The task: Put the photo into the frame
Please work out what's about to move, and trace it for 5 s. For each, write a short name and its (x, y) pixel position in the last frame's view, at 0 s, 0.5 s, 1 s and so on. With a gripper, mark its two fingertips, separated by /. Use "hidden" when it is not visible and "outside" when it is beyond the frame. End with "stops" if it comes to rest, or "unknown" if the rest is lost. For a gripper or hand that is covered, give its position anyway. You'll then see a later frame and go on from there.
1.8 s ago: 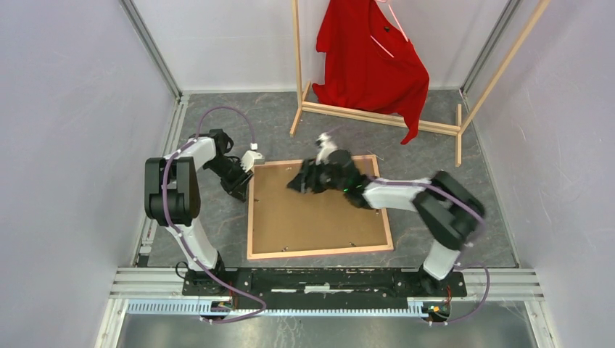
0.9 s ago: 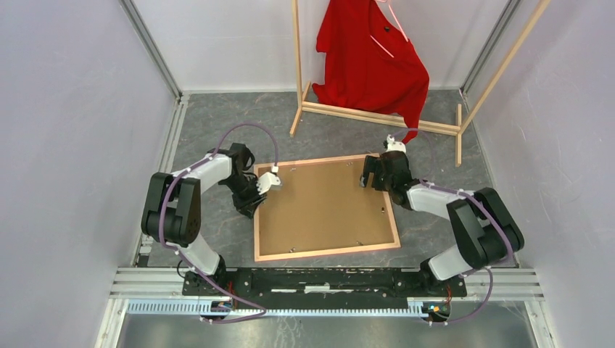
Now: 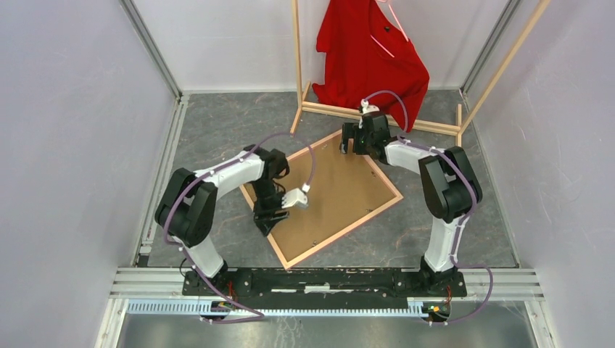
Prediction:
pink picture frame with brown backing: (318, 195) (318, 195) (318, 195) (319, 202) (322, 206) stops
robot's left gripper: (268, 224)/(267, 236) (253, 162)/(257, 170) (243, 155)/(249, 161) (251, 176)/(256, 183) (250, 214)/(252, 221) (251, 203)/(253, 209) (268, 195)/(269, 197) (270, 197)/(271, 198) stops
robot's right gripper: (341, 147)/(363, 147) (364, 170)/(389, 170) (367, 212)/(389, 214) (369, 204)/(389, 210) (368, 189)/(387, 195) (375, 168)/(392, 170) (315, 202)/(323, 200) (285, 207)/(289, 206) (282, 208)/(282, 208) stops

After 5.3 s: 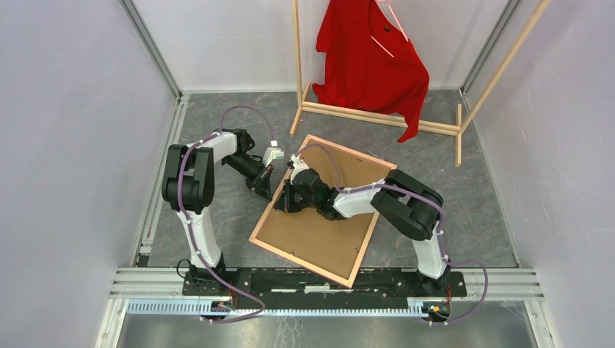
robot's left gripper: (271, 200)/(271, 200) (271, 200)/(271, 200) (271, 200)/(271, 200) (271, 200)/(271, 200) (271, 200)/(271, 200) (270, 200)/(270, 200) (270, 185)/(270, 185) (278, 175)/(280, 177) (283, 177)/(284, 178) stops
robot's right gripper: (275, 206)/(275, 206) (276, 205)/(276, 205) (281, 201)/(281, 201) (277, 207)/(277, 207) (275, 207)/(275, 207) (274, 207)/(274, 207) (299, 168)/(299, 168) (310, 163)/(310, 163) (309, 157)/(309, 157) (306, 159)/(306, 159) (303, 159)/(303, 159)

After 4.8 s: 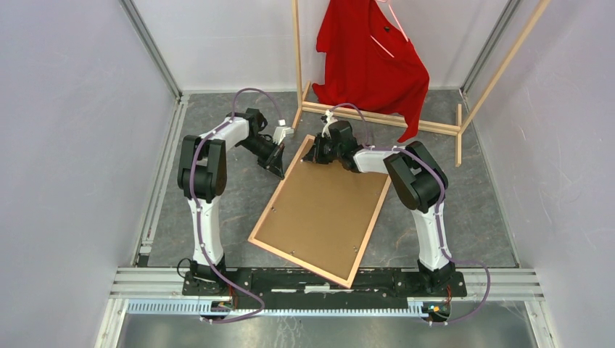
robot's left gripper: (283, 178)/(284, 178) (283, 178)/(284, 178) (283, 178)/(284, 178) (283, 178)/(284, 178) (283, 178)/(284, 178) (283, 178)/(284, 178) (283, 178)/(284, 178) (283, 179)/(283, 179) (276, 179)/(277, 179) (260, 206)/(261, 208) (267, 222)/(267, 224)
robot's right gripper: (305, 159)/(305, 159) (303, 158)/(303, 158) (300, 158)/(300, 158) (300, 157)/(300, 157) (307, 155)/(307, 155) (301, 157)/(301, 157) (300, 158)/(300, 158) (298, 159)/(298, 159) (298, 154)/(313, 154) (371, 178)/(394, 183) (356, 178)/(378, 182)

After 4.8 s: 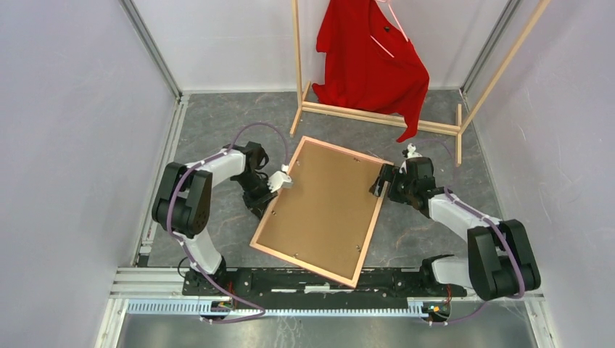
pink picture frame with brown backing: (324, 209) (323, 206) (317, 204) (305, 206) (305, 206) (308, 207) (319, 211) stops
robot's left gripper: (261, 216)/(262, 218) (275, 231)/(275, 233) (287, 236)/(287, 240) (258, 166)/(260, 170) (228, 162)/(230, 163) (237, 179)/(238, 180) (246, 210)/(247, 211) (248, 192)/(249, 193) (256, 196)/(256, 196) stops
robot's right gripper: (370, 190)/(391, 196) (341, 156)/(363, 158) (308, 157)/(327, 153) (338, 152)/(361, 150) (364, 209)/(386, 210) (355, 224)/(375, 229) (369, 190)/(391, 196) (360, 171)/(373, 172) (297, 187)/(297, 187) (273, 190)/(273, 190) (273, 189)/(273, 189)

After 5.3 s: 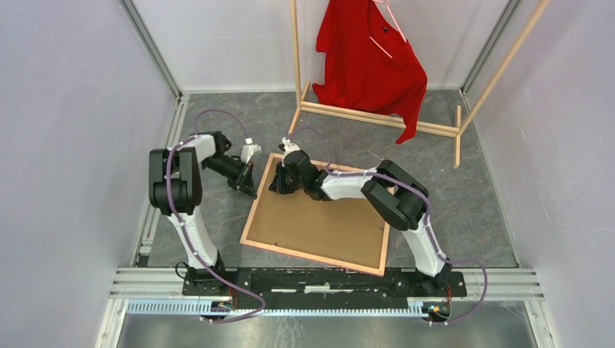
pink picture frame with brown backing: (321, 211) (321, 211) (321, 211) (321, 211) (321, 211) (321, 211) (321, 211) (321, 211) (321, 207) (320, 198) (317, 194)
robot's left gripper: (256, 197)/(256, 197) (256, 197)/(256, 197) (256, 197)/(256, 197) (256, 197)/(256, 197) (240, 170)/(252, 181) (209, 147)/(229, 164) (210, 148)/(230, 165) (225, 163)/(241, 183) (237, 200)/(241, 228) (245, 202)/(242, 228) (250, 199)/(244, 222)
robot's right gripper: (271, 187)/(271, 187) (270, 185)/(270, 185) (267, 183)/(267, 183) (270, 183)/(274, 183) (291, 206)/(309, 184) (308, 253)/(317, 226) (310, 266)/(315, 249) (313, 260)/(314, 255) (312, 251)/(313, 250) (302, 234)/(302, 233) (297, 224)/(297, 224)

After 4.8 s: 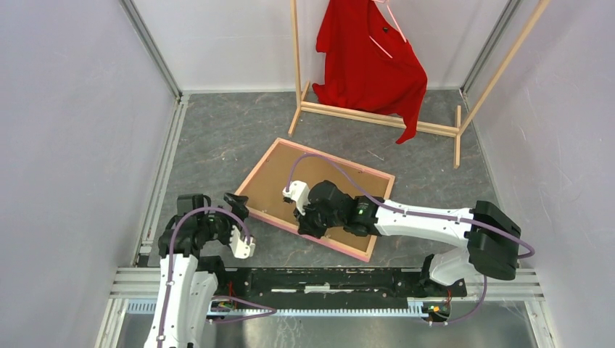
pink picture frame with brown backing: (318, 195) (315, 191) (314, 190) (312, 190) (311, 189) (309, 186) (307, 169) (325, 154) (350, 157) (346, 180) (332, 201)
robot's left gripper: (248, 199)/(242, 223) (252, 194)/(250, 207) (252, 190)/(251, 196) (250, 186)/(249, 192) (249, 186)/(248, 192) (248, 165)/(246, 190) (225, 122)/(240, 152) (219, 115)/(242, 138) (220, 128)/(243, 148) (225, 142)/(246, 160) (227, 149)/(247, 166)
robot's right gripper: (300, 228)/(300, 228) (296, 221)/(296, 221) (289, 214)/(302, 190) (297, 235)/(308, 205) (303, 223)/(306, 209) (304, 214)/(305, 208) (295, 171)/(299, 165) (326, 130)/(331, 127) (377, 129)/(382, 128) (386, 184)/(390, 185) (389, 192)/(390, 192)

